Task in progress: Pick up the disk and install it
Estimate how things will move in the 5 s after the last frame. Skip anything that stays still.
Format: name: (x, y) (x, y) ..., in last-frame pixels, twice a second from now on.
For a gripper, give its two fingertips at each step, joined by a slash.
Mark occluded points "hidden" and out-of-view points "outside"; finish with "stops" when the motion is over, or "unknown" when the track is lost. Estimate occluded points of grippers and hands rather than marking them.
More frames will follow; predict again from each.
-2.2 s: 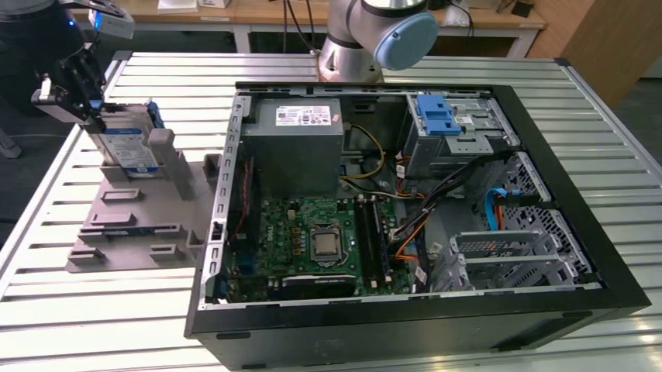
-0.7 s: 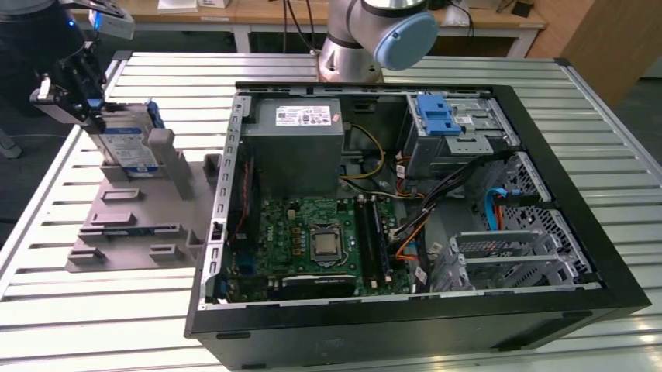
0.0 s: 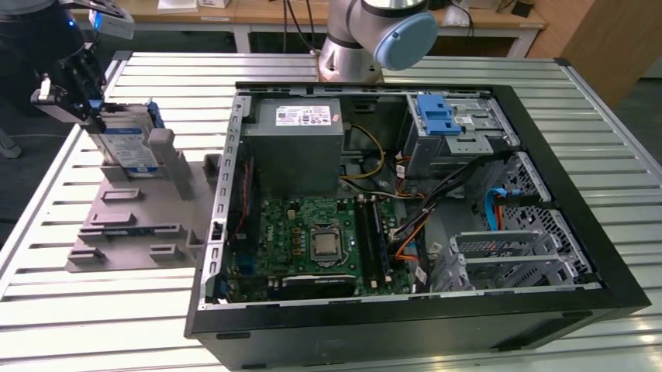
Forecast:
hard disk in blue caddy: (130, 141) (130, 141) (130, 140) (129, 139) (128, 137) (127, 135) (125, 133) (124, 131) (122, 128) stops
gripper: (106, 120)/(99, 132) (106, 120)/(100, 132) (105, 119)/(99, 131) (104, 117)/(98, 129) (104, 116)/(97, 128) (103, 115)/(96, 127) (102, 113)/(95, 125) (100, 110)/(93, 122) (98, 107)/(92, 120) (97, 105)/(90, 117) (95, 102)/(89, 114)

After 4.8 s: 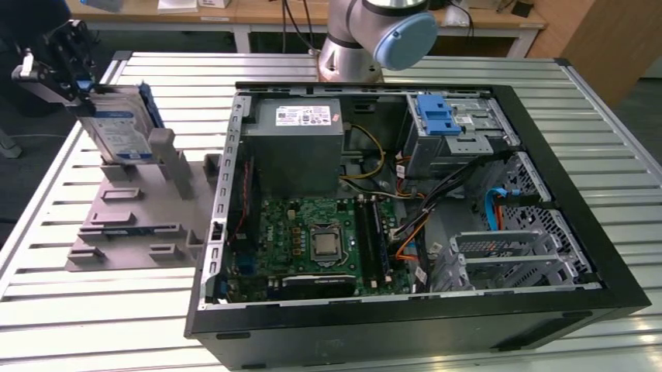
hard disk in blue caddy: (120, 125) (119, 123) (117, 121) (116, 119) (116, 116) (114, 114) (113, 112) (113, 110) (112, 108) stops
gripper: (96, 103)/(89, 115) (94, 101)/(88, 113) (93, 99)/(86, 111) (92, 96)/(85, 108) (91, 94)/(83, 106) (89, 91)/(82, 103) (88, 89)/(80, 101) (86, 86)/(79, 98) (85, 84)/(77, 96) stops

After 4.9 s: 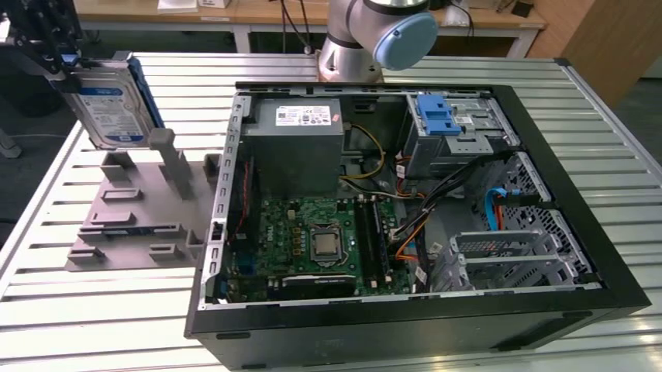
hard disk in blue caddy: (111, 105) (110, 103) (109, 101) (109, 99) (108, 98) (107, 96) (106, 94) (106, 92) (105, 91) stops
gripper: (83, 80)/(75, 92) (82, 78)/(74, 90) (81, 76)/(73, 88) (80, 75)/(72, 87) (79, 72)/(71, 84) (78, 70)/(70, 82) (77, 69)/(69, 80) (76, 67)/(68, 79) (75, 64)/(67, 76) stops

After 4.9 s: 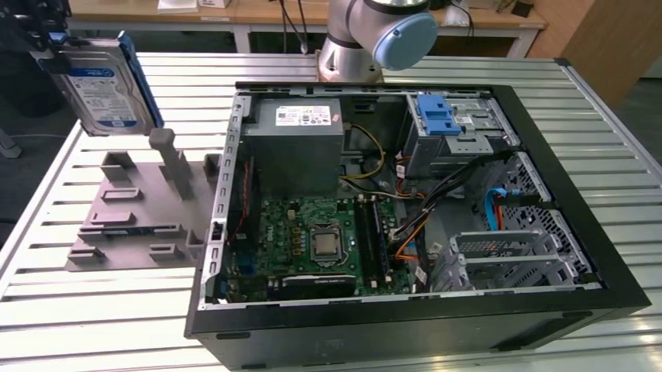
hard disk in blue caddy: (103, 87) (103, 85) (102, 83) (101, 81) (100, 79) (99, 77) (97, 74) (97, 72) (96, 70) (95, 68) (93, 65)
gripper: (73, 61)/(65, 73) (72, 59)/(63, 70) (70, 56)/(62, 68) (69, 54)/(60, 66) (68, 52)/(59, 63) (67, 49)/(57, 61) (65, 47)/(56, 58) (64, 44)/(54, 56) (62, 41)/(52, 53) (60, 38)/(51, 50) (59, 36)/(49, 47)

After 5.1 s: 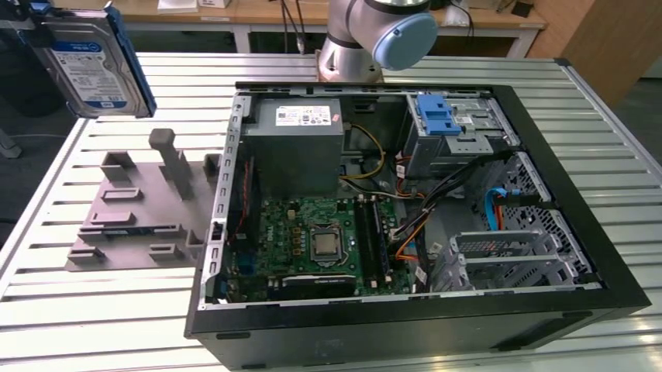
hard disk in blue caddy: (93, 64) (92, 62) (92, 60) (90, 58) (89, 55) (88, 52) (87, 49) (85, 45) (84, 42) (82, 39) (81, 37)
gripper: (58, 35)/(49, 47) (57, 32)/(47, 44) (56, 30)/(46, 42) (54, 27)/(44, 39) (52, 23)/(41, 35) (50, 20)/(39, 31) (48, 16)/(37, 28) (46, 13)/(35, 24) (44, 10)/(33, 21) (42, 6)/(31, 17) (40, 3)/(29, 14)

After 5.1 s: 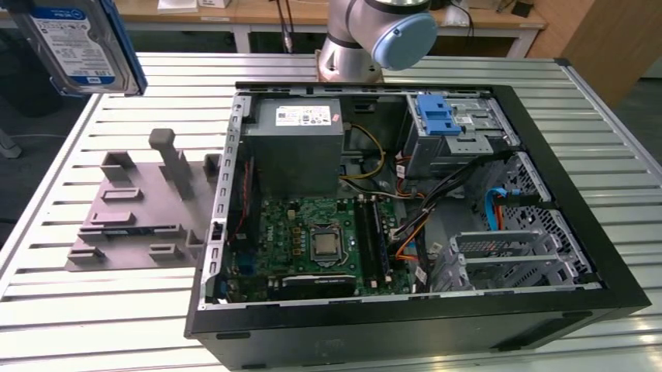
hard disk in blue caddy: (81, 36) (79, 33) (77, 29) (75, 25) (74, 23) (74, 22) (74, 23) (75, 26) (77, 28) (78, 31) (80, 34)
gripper: (40, 2)/(29, 13) outside/(24, 6) outside/(22, 2) outside outside outside outside outside outside/(13, 0) outside/(16, 2) outside/(21, 3)

